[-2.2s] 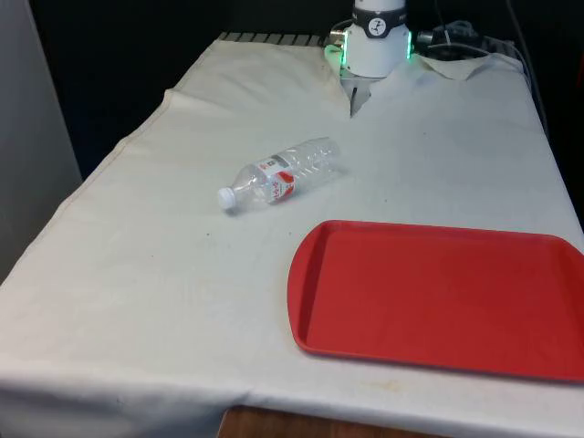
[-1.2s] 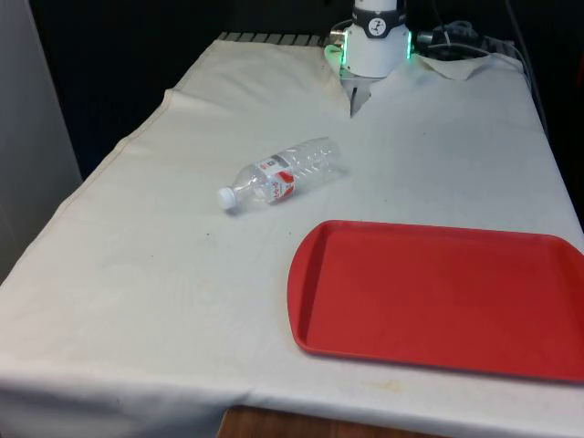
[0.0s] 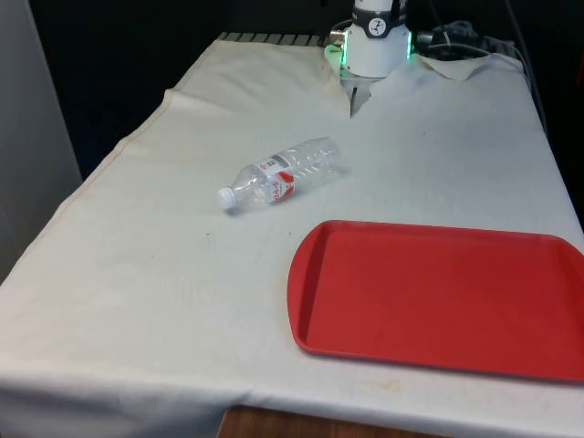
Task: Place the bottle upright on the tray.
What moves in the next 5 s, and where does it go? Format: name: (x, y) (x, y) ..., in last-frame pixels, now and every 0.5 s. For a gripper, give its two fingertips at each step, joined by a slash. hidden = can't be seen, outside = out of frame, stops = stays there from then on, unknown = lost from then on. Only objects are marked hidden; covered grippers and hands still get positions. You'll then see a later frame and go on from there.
black two-finger gripper: (323, 2)/(393, 22) (317, 14)/(385, 33) (310, 26)/(376, 45) (300, 43)/(363, 61) (289, 61)/(348, 78) (268, 77)/(321, 97) (253, 99)/(302, 121) (241, 118)/(287, 139) (236, 132)/(280, 151) (233, 138)/(277, 158) (232, 145)/(275, 166)

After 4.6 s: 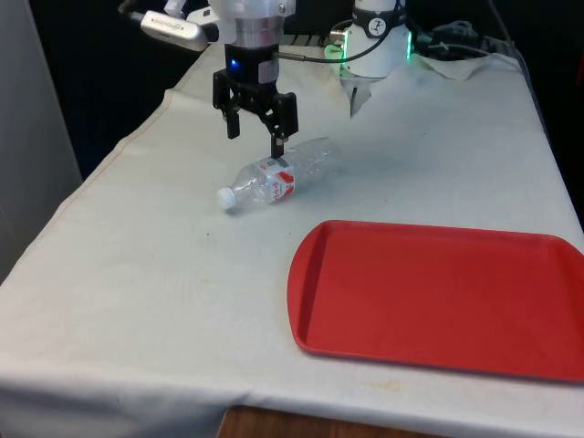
black two-finger gripper: (233, 138)/(276, 158) (232, 147)/(275, 168) (230, 150)/(273, 170) (229, 154)/(272, 173) (227, 157)/(270, 175) (226, 156)/(269, 173) (230, 150)/(274, 165) (234, 144)/(279, 159) (230, 147)/(275, 164) (226, 153)/(271, 170) (231, 154)/(275, 171)

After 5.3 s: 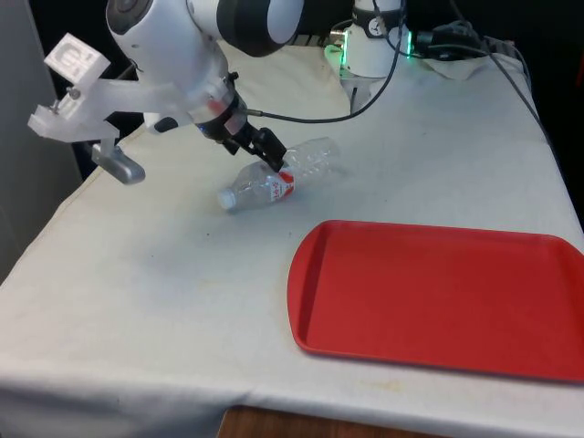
black two-finger gripper: (234, 154)/(278, 172) (241, 154)/(284, 172) (243, 156)/(287, 174) (246, 160)/(289, 179) (247, 160)/(289, 178) (247, 158)/(286, 176) (248, 160)/(284, 179) (245, 162)/(278, 183) (242, 165)/(274, 185) (246, 171)/(277, 191) (251, 174)/(281, 195)

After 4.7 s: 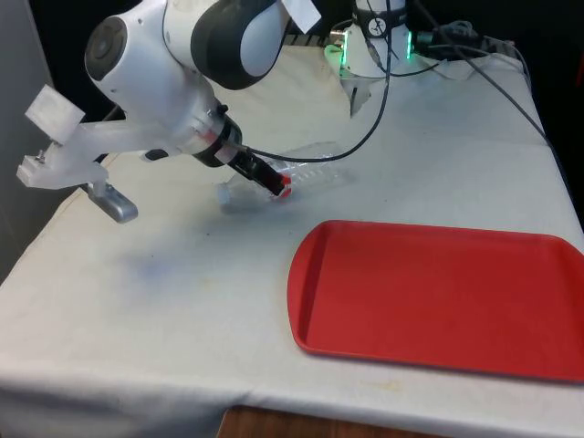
clear plastic bottle: (283, 174) (284, 175) (284, 175) (285, 175) (285, 175) (285, 175) (285, 175) (285, 173) (286, 171) (284, 161) (284, 140)
black two-finger gripper: (249, 173)/(280, 194) (251, 175)/(282, 196) (254, 177)/(283, 198) (256, 179)/(284, 201) (258, 180)/(287, 201) (261, 179)/(290, 200) (261, 180)/(289, 201) (262, 180)/(286, 198) (266, 177)/(281, 191) (264, 168)/(279, 182) (261, 147)/(277, 161)

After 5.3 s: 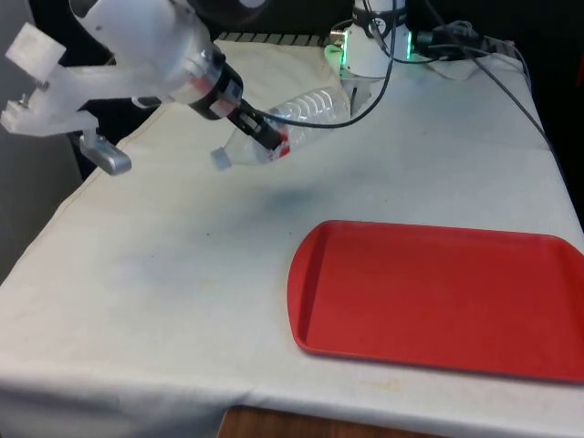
clear plastic bottle: (284, 128) (285, 105) (288, 101) (290, 100) (289, 99) (285, 102) (282, 109) (277, 117) (275, 111) (275, 97) (276, 87)
black two-finger gripper: (260, 133)/(276, 148) (263, 111)/(279, 126) (265, 106)/(281, 121) (266, 104)/(282, 119) (266, 103)/(282, 117) (262, 105)/(278, 120) (258, 111)/(274, 126) (254, 117)/(270, 132) (251, 111)/(268, 126) (251, 96)/(268, 111) (253, 83)/(269, 98)

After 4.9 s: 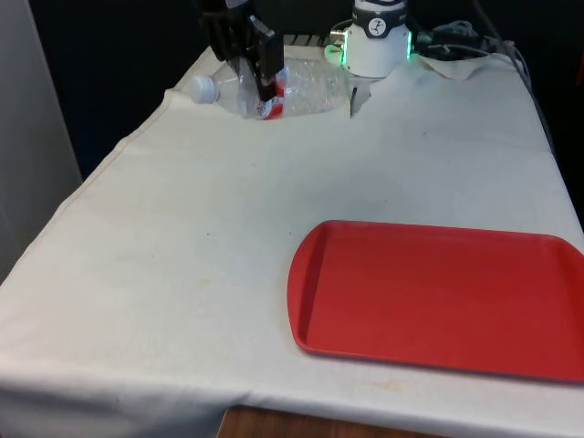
clear plastic bottle: (276, 89) (279, 79) (281, 76) (283, 78) (283, 78) (285, 78) (290, 79) (293, 78) (297, 77) stops
black two-finger gripper: (252, 85)/(268, 100) (256, 74)/(272, 90) (259, 71)/(276, 86) (261, 72)/(277, 88) (261, 73)/(277, 89) (263, 73)/(279, 88) (268, 75)/(284, 90) (271, 74)/(288, 89) (275, 73)/(291, 89) stops

